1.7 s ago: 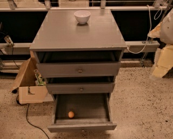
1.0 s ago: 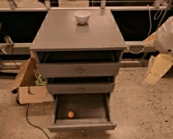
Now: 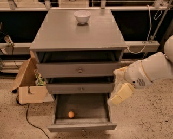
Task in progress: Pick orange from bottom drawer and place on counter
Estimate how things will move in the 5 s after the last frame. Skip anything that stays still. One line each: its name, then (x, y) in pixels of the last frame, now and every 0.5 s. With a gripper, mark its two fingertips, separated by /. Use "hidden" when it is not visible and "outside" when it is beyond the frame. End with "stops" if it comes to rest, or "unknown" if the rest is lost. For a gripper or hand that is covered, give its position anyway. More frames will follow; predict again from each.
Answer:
robot gripper with yellow fingers: (114, 72)/(109, 103) (113, 76)/(107, 106) (108, 85)/(103, 114) (101, 94)/(96, 123) (96, 96)/(91, 124) (93, 97)/(88, 123) (89, 99)/(84, 122) (84, 100)/(79, 120) (82, 99)/(77, 119) (80, 99)/(76, 118) (78, 99)/(74, 119)

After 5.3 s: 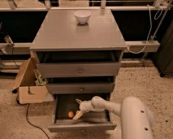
orange: (71, 115) (71, 115) (71, 115) (71, 115) (71, 115) (71, 114) (71, 112) (74, 110) (79, 108) (78, 109) (81, 106)
robot gripper with yellow fingers: (76, 99)/(73, 119) (73, 99)/(71, 119) (71, 100)/(69, 119) (71, 100)/(69, 119) (71, 102)/(69, 120) (69, 106)/(68, 118) (69, 109)/(68, 116) (71, 107)/(70, 114) (75, 104)/(75, 112) (75, 105)/(75, 113) (78, 102)/(78, 110)

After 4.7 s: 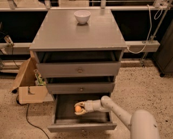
orange: (78, 109) (83, 104) (87, 101) (91, 99) (92, 97) (101, 86) (110, 69) (112, 66) (113, 60) (110, 46) (107, 32)
robot gripper with yellow fingers: (75, 106)/(75, 113) (79, 101)/(79, 108) (83, 97)/(83, 106) (86, 95)/(86, 104) (87, 93)/(87, 103) (96, 81)/(95, 90) (105, 64)/(104, 74) (108, 61)/(105, 70) (108, 55)/(106, 64) (106, 42)/(103, 49) (104, 28)/(100, 34)

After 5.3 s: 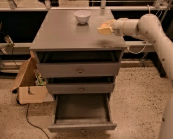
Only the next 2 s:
orange: (104, 27) (96, 26) (92, 28) (91, 30) (91, 30)
robot gripper with yellow fingers: (102, 23)/(98, 29) (94, 23)/(90, 27) (90, 24)/(86, 28) (89, 26)/(84, 30) (90, 26)/(84, 30)

